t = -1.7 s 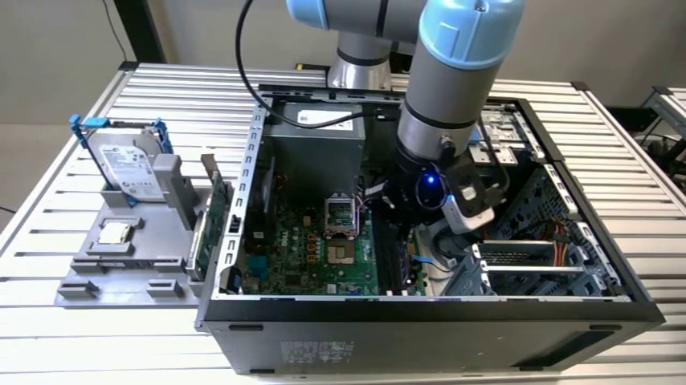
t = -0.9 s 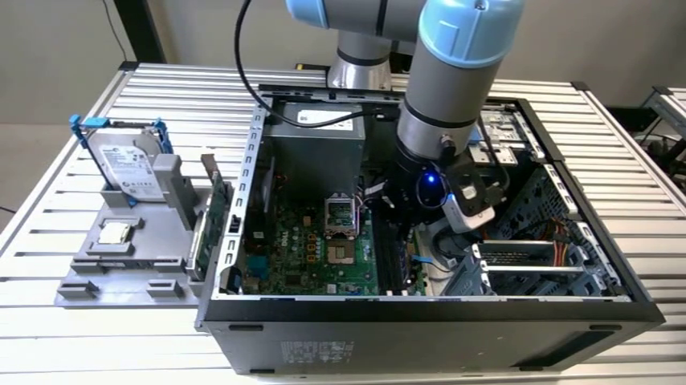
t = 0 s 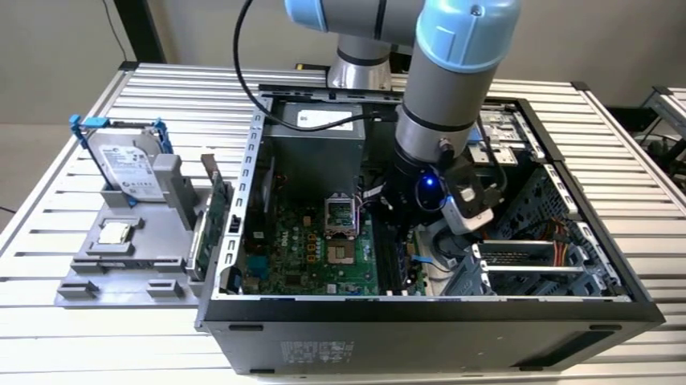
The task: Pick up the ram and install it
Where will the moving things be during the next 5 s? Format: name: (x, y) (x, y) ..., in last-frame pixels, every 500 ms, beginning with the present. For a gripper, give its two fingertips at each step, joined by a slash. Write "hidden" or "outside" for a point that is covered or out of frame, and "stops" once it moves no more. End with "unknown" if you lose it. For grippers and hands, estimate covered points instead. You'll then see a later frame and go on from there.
gripper: (398, 237)/(398, 237) (398, 237)/(398, 237) (397, 238)/(397, 238) (397, 239)/(397, 239) (427, 233)/(370, 232) (431, 224)/(373, 224) (434, 218)/(374, 217) (402, 223)/(402, 223) stops

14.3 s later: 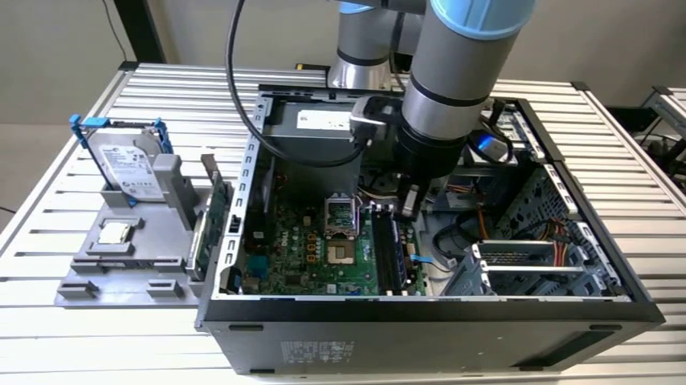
gripper: (400, 218)/(400, 218) (400, 218)/(400, 218) (400, 218)/(400, 218) (399, 218)/(399, 218) (399, 218)/(399, 218) (399, 220)/(399, 220) (399, 223)/(399, 223) (400, 227)/(400, 227) (402, 231)/(402, 231) (402, 234)/(402, 234) (401, 240)/(401, 240)

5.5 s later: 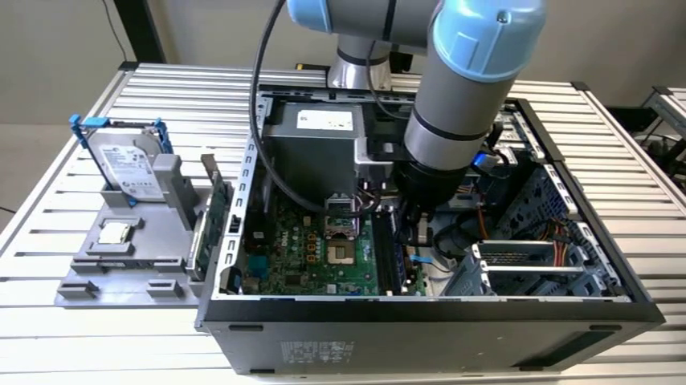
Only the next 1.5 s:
gripper: (400, 240)/(400, 240) (404, 231)/(404, 231) (407, 222)/(407, 222) (411, 212)/(411, 212)

